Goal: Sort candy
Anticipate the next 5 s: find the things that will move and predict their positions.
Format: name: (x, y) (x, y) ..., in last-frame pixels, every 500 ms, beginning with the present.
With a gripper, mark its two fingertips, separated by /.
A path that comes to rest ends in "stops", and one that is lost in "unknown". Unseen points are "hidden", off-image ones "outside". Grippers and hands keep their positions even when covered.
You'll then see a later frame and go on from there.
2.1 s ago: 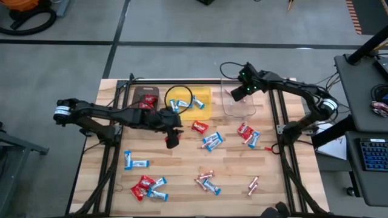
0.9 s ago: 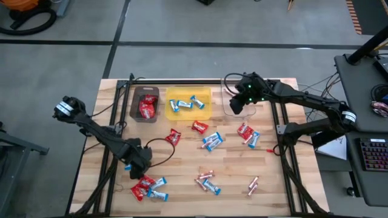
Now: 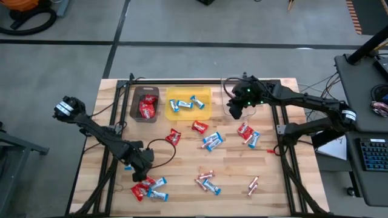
blue and white candy bar: hidden hidden (174, 150) (189, 139) hidden hidden hidden hidden hidden (184, 98) (184, 98)
robot's left gripper: (144, 164)/(144, 165) (155, 160)/(155, 160) (177, 151)/(177, 151) (196, 124)/(196, 124) (185, 100)/(185, 100) (182, 102)/(182, 102) (183, 99)/(183, 102) (186, 101)/(186, 104) (191, 108)/(191, 111) (192, 119)/(192, 122) (192, 118)/(192, 121)
robot's right gripper: (227, 105)/(228, 102) (221, 118)/(222, 115) (214, 135)/(214, 132) (209, 139)/(209, 135) (213, 140)/(213, 136) (213, 139)/(213, 135) (213, 139)/(213, 135) (212, 139)/(213, 136) (226, 149)/(228, 147) (259, 175)/(258, 171) (259, 181)/(258, 177)

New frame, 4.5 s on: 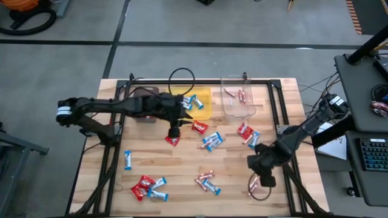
robot's right gripper: (259, 175)/(258, 171) (259, 181)/(258, 177) (257, 180)/(256, 176) (257, 180)/(256, 176) (257, 181)/(256, 177) (256, 183)/(254, 176) (254, 178)/(253, 177) (243, 161)/(243, 160) (234, 116)/(235, 115) (243, 88)/(245, 87) (239, 92)/(244, 89)

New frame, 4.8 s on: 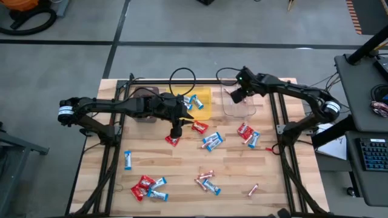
red candy packet: (173, 137) (173, 137) (173, 137) (173, 137) (173, 137) (173, 137) (175, 139) (161, 121) (149, 105) (147, 100) (147, 100)
robot's left gripper: (193, 119)/(193, 122) (188, 123)/(188, 125) (167, 138)/(168, 140) (170, 135)/(172, 140) (173, 136)/(174, 142) (169, 135)/(171, 140) (172, 140)/(172, 141) (164, 121)/(164, 121) (142, 99)/(142, 99) stops
robot's right gripper: (240, 92)/(244, 90) (235, 94)/(239, 91) (226, 112)/(228, 108) (224, 123)/(226, 119) stops

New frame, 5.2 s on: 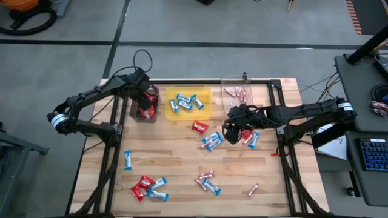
robot's left gripper: (141, 96)/(144, 99) (169, 102)/(171, 106) (173, 106)/(174, 110) stops
robot's right gripper: (223, 126)/(225, 122) (221, 146)/(224, 143) (227, 166)/(230, 163) (229, 167)/(232, 164) (228, 167)/(232, 165) (228, 168)/(231, 166) (252, 154)/(256, 151) (245, 146)/(248, 143) (252, 139)/(255, 136) (254, 139)/(258, 137) (250, 142)/(256, 140)

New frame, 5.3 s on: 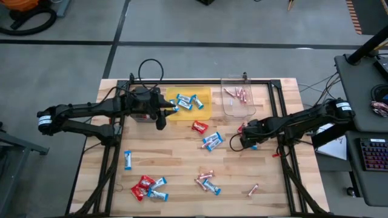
blue and white candy bar: (255, 142) (253, 138) hidden (215, 140) (213, 140) (212, 140) (212, 139) (198, 121) (185, 104) hidden (181, 101)
robot's left gripper: (176, 107)/(177, 111) (178, 110)/(179, 114) (187, 117)/(187, 122) (200, 128)/(197, 137) (207, 134)/(203, 143) (213, 135)/(210, 143) (212, 138)/(212, 139) (193, 99)/(193, 99) (183, 100)/(184, 101) (190, 100)/(192, 105) (191, 108)/(193, 114)
robot's right gripper: (251, 141)/(255, 140) (249, 138)/(249, 137) (231, 131)/(231, 130) (215, 142)/(215, 141) (213, 142)/(213, 141) (213, 142)/(212, 141) (212, 141)/(212, 139) (217, 124)/(219, 119) (217, 124)/(220, 119) (217, 124)/(220, 119) (218, 135)/(221, 132)

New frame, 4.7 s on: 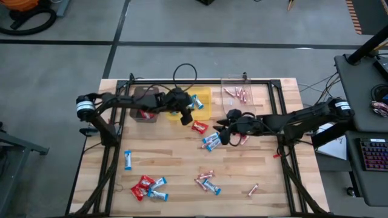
pink candy roll: (207, 144) (207, 144) (207, 144) (207, 144) (207, 144) (207, 144) (207, 144) (205, 140) (202, 134) (204, 133) (206, 133)
robot's left gripper: (192, 104)/(194, 109) (192, 115)/(193, 121) (191, 130)/(191, 136) (201, 142)/(200, 149) (202, 141)/(203, 148) (204, 143)/(205, 149) (203, 146)/(203, 146) (201, 141)/(201, 141) (197, 135)/(197, 135) (201, 134)/(201, 134) (202, 134)/(202, 134)
robot's right gripper: (213, 127)/(216, 123) (228, 135)/(232, 132) (233, 135)/(236, 132) (233, 135)/(236, 132) (233, 135)/(236, 132) (233, 134)/(236, 131) (233, 134)/(236, 131) (222, 136)/(225, 132) (210, 136)/(211, 131) stops

